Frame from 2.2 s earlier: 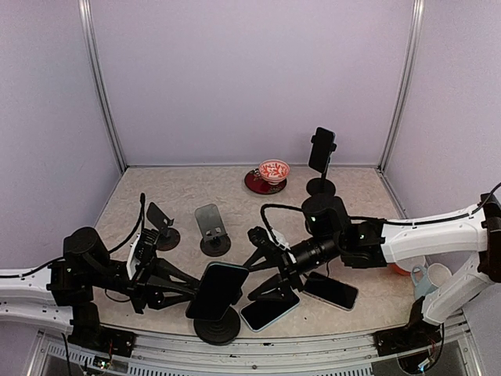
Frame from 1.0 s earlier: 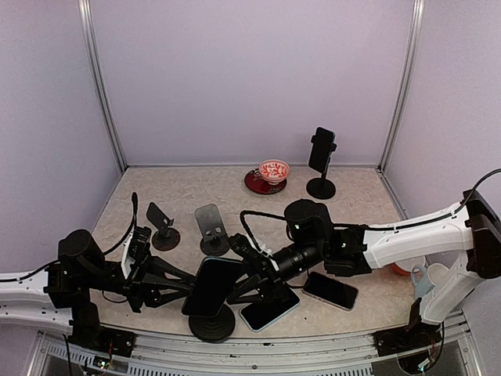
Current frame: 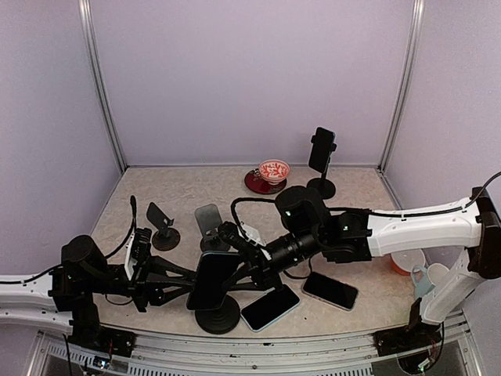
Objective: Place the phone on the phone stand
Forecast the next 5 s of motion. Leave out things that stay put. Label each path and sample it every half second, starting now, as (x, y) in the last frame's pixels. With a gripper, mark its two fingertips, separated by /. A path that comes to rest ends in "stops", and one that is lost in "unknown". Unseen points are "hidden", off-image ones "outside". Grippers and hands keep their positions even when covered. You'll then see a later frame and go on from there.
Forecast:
black phone with dark teal edge: (214, 281) (213, 279) (214, 277) (216, 276) (259, 222) (309, 187) (339, 176) (346, 179) (349, 191) stops
tall black clamp phone stand: (217, 301) (219, 300) (224, 298) (229, 296) (273, 246) (318, 213) (343, 207) (342, 209) (344, 217) stops
robot's left gripper: (194, 277)/(193, 284) (193, 276)/(191, 284) (196, 275)/(194, 283) (197, 271)/(194, 291) (196, 265)/(191, 295) (199, 263)/(194, 296) (190, 259)/(184, 293) (192, 263)/(186, 296) (199, 266)/(195, 299) (205, 269)/(202, 301) (211, 269)/(209, 301)
robot's right gripper: (223, 285)/(222, 277) (222, 283)/(222, 275) (225, 281)/(224, 273) (227, 278)/(227, 270) (271, 226)/(272, 219) (321, 190)/(325, 185) (354, 178)/(359, 177) (349, 188)/(353, 186) (352, 183)/(362, 178) (354, 169)/(372, 160) (309, 191)/(330, 171)

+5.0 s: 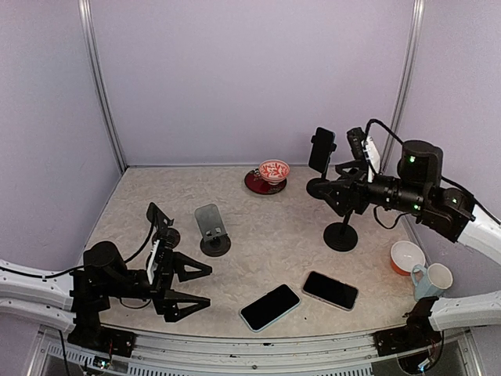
robot's left gripper: (211, 270)/(209, 302) (208, 265)/(206, 299) (208, 264)/(206, 298) (209, 264)/(208, 298) (213, 267)/(213, 300) (214, 268)/(215, 300) (211, 263)/(212, 297) (210, 262)/(213, 295) (197, 245)/(209, 270) (193, 231)/(212, 247) (157, 217)/(183, 213)
robot's right gripper: (314, 188)/(335, 169) (271, 229)/(295, 202) (269, 232)/(293, 205) (270, 229)/(295, 202) (272, 230)/(296, 202) (272, 225)/(297, 198) (272, 224)/(296, 196) (271, 224)/(296, 197) (272, 222)/(297, 196) (269, 225)/(293, 200) (268, 226)/(291, 201)

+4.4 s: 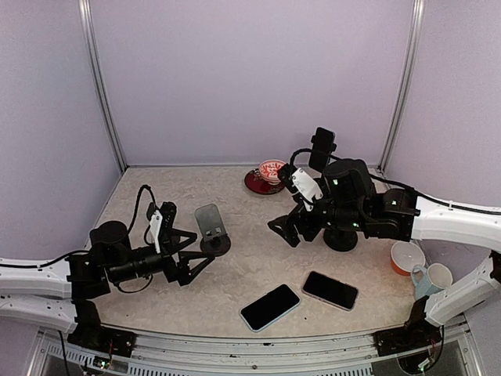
small dark phone stand: (163, 227) (163, 227) (163, 227) (163, 227) (163, 227) (163, 227) (162, 224) (158, 215) (154, 204) (153, 197) (154, 197)
robot's left gripper: (196, 236)/(213, 255) (163, 218)/(189, 217) (134, 214)/(154, 204) (142, 208)/(155, 202) (147, 203)/(160, 198) (142, 203)/(157, 197) (151, 210)/(153, 210) (158, 196)/(159, 196) (158, 176)/(158, 176) (160, 166)/(166, 167) (167, 180)/(179, 180)
robot's right gripper: (270, 224)/(294, 199) (267, 226)/(291, 201) (265, 224)/(289, 199) (267, 224)/(290, 197) (274, 231)/(294, 202) (275, 239)/(292, 207) (277, 244)/(293, 212) (277, 248)/(292, 216) (276, 252)/(291, 220) stops

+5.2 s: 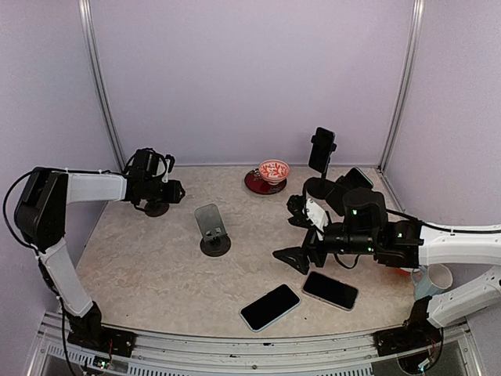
small dark phone stand: (154, 197) (149, 195) (143, 194) (143, 194) (143, 194) (143, 194) hidden (143, 194) stops
robot's left gripper: (171, 194)/(184, 194) (165, 200)/(178, 200) (145, 205)/(157, 204) (133, 196)/(146, 195) (122, 178)/(142, 173) (169, 185)/(198, 186) (188, 204)/(213, 210) (196, 206)/(227, 204) (193, 217)/(225, 210) (189, 220)/(221, 212) (189, 217)/(215, 210)

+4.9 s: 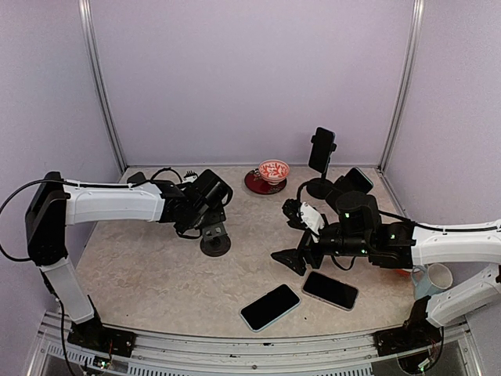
small gray phone stand: (213, 230) (213, 230) (213, 230) (213, 230) (211, 230) (196, 231) (165, 235) (147, 237) (148, 235) stops
robot's left gripper: (188, 217)/(216, 210) (194, 214)/(208, 211) (189, 216)/(215, 210) (190, 219)/(220, 213) (191, 221)/(218, 216) (195, 216)/(214, 211) (153, 218)/(172, 214) (136, 222)/(154, 219) (137, 221)/(159, 218) (133, 216)/(161, 210) (128, 212)/(156, 204)

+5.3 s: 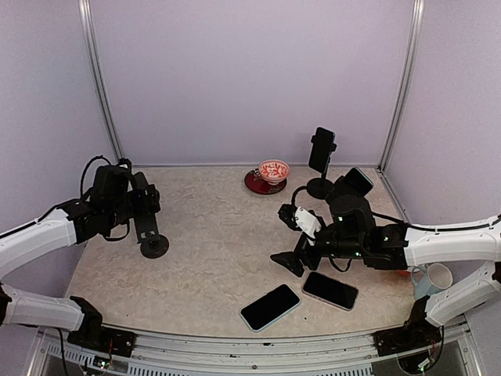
phone in light blue case: (270, 307) (270, 307) (270, 307) (270, 307) (270, 307) (270, 307) (265, 302) (257, 295) (252, 288) (245, 272) (239, 265)
robot's left gripper: (128, 201)/(158, 195) (140, 201)/(171, 199) (195, 235)/(223, 248) (237, 277)/(260, 300) (258, 293)/(280, 316) (261, 297)/(283, 322) (264, 297)/(282, 316) (257, 296)/(276, 315) (244, 276)/(264, 293) (233, 264)/(256, 279) (226, 260)/(252, 275)
robot's right gripper: (272, 257)/(288, 226) (274, 255)/(290, 225) (290, 272)/(310, 247) (294, 260)/(316, 239) (299, 263)/(322, 242) (301, 264)/(324, 243) (302, 264)/(325, 243) (302, 264)/(325, 243) (295, 274)/(313, 251) (286, 279)/(297, 255) (273, 280)/(278, 258)

